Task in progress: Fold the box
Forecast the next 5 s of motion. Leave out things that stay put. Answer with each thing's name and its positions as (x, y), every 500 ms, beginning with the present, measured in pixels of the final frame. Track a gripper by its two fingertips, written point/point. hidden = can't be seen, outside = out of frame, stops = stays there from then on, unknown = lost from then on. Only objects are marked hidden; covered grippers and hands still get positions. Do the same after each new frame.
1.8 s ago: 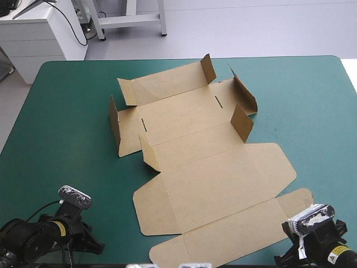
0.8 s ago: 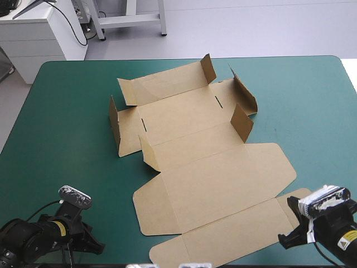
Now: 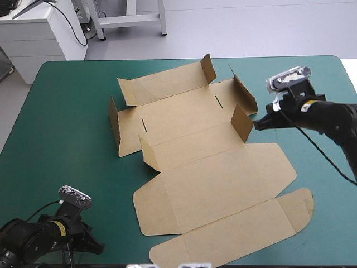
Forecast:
brown cardboard box: (208, 163) (208, 163) (208, 163) (208, 163) (207, 163) (204, 165) (201, 166) (196, 167) (190, 165) stops
right gripper: (267, 108)/(269, 106) (248, 106)/(255, 98) (243, 112)/(253, 101) (240, 117)/(248, 109) (236, 119)/(238, 116) (225, 114)/(226, 112) (213, 110)/(214, 107) (199, 110)/(199, 107) (189, 114)/(189, 111) (193, 114)/(193, 111) (194, 114)/(194, 109)

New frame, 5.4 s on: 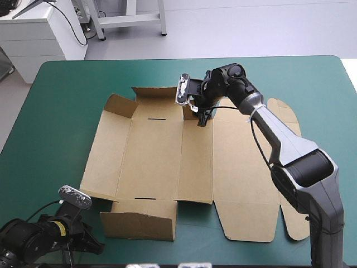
left gripper: (88, 226)/(90, 228) (88, 226)/(90, 228) (88, 226)/(90, 228) (88, 226)/(90, 228) (87, 226)/(90, 228) (74, 199)/(76, 202) (77, 165)/(78, 168) (94, 139)/(96, 142) (79, 132)/(81, 134) (39, 124)/(44, 129) (53, 129)/(64, 139)
right gripper: (195, 117)/(198, 103) (203, 110)/(209, 95) (228, 115)/(236, 102) (264, 127)/(271, 117) (298, 155)/(305, 148) (308, 188)/(312, 184) (307, 192)/(310, 188) (305, 192)/(308, 189) stops

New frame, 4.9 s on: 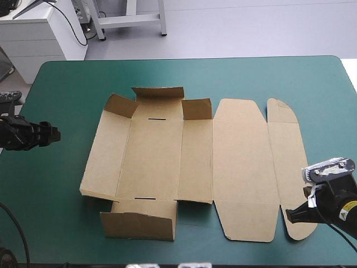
brown cardboard box: (191, 165) (191, 165) (191, 165) (192, 165) (195, 165) (207, 169) (213, 162) (207, 171) (204, 174) (197, 182) (198, 183)
left gripper: (47, 123)/(59, 136) (73, 149)/(84, 150) (94, 168)/(106, 162) (100, 170)/(108, 166) (109, 169)/(111, 168) (122, 155)/(124, 154) (139, 113)/(141, 114) (160, 104)/(162, 106) (165, 110)/(167, 112) (167, 114)/(168, 117) (171, 115)/(172, 118)
right gripper: (305, 191)/(307, 188) (302, 189)/(305, 186) (300, 189)/(303, 186) (300, 189)/(303, 186) (300, 189)/(302, 186) (299, 189)/(302, 186) (299, 188)/(302, 185) (300, 183)/(302, 181) (300, 181)/(302, 178) (299, 179)/(302, 176) (294, 162)/(297, 159)

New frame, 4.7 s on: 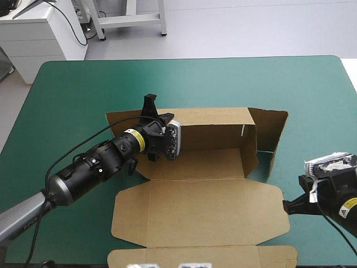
brown cardboard box: (199, 183) (198, 183) (195, 182) (191, 181) (191, 181) (191, 181) (191, 181) (191, 181) (189, 181) stops
left gripper: (172, 115)/(172, 118) (171, 116)/(172, 118) (166, 114)/(167, 117) (160, 111)/(161, 113) stops
right gripper: (299, 179)/(302, 176) (290, 149)/(293, 147) (277, 117)/(279, 114) (259, 90)/(261, 88) (257, 98)/(259, 97) (253, 103)/(256, 102) (251, 103)/(254, 102) (247, 104)/(250, 102) (240, 115)/(242, 113) (258, 101)/(261, 99) (259, 100)/(262, 99)

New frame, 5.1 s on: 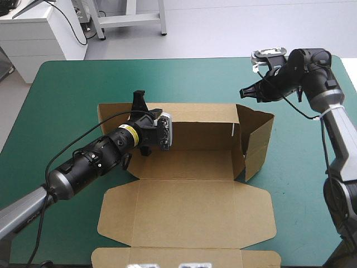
left gripper: (161, 110)/(161, 113) (161, 110)/(161, 113) (161, 110)/(162, 113) (162, 109)/(163, 112) (162, 109)/(163, 112) (162, 109)/(163, 112) (162, 108)/(162, 111) (165, 113)/(165, 116) (167, 118)/(167, 121) stops
right gripper: (257, 102)/(260, 100) (245, 109)/(247, 107) (241, 124)/(243, 122) (237, 140)/(239, 137) (239, 147)/(241, 145) (232, 159)/(234, 156) (224, 165)/(226, 162) (223, 167)/(225, 165) (224, 167)/(226, 165) (229, 161)/(230, 159) (231, 157)/(233, 155)

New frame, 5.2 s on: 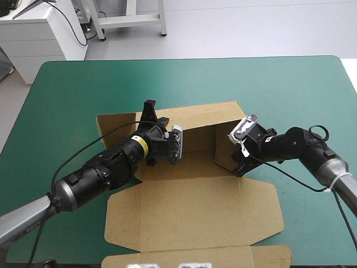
brown cardboard box: (187, 182) (187, 183) (187, 182) (185, 180) (182, 178) (182, 179) (182, 179) (181, 179) stops
left gripper: (168, 118)/(168, 121) (167, 119)/(168, 122) (164, 116)/(165, 119) (158, 113)/(159, 116) (155, 116)/(155, 119) stops
right gripper: (231, 157)/(233, 155) (225, 169)/(227, 167) (240, 141)/(242, 138) (245, 132)/(247, 130) (244, 124)/(247, 121) (242, 104)/(244, 102) (234, 118)/(236, 116) (235, 136)/(237, 134) (233, 152)/(235, 150) (226, 162)/(228, 159) (220, 166)/(222, 164)

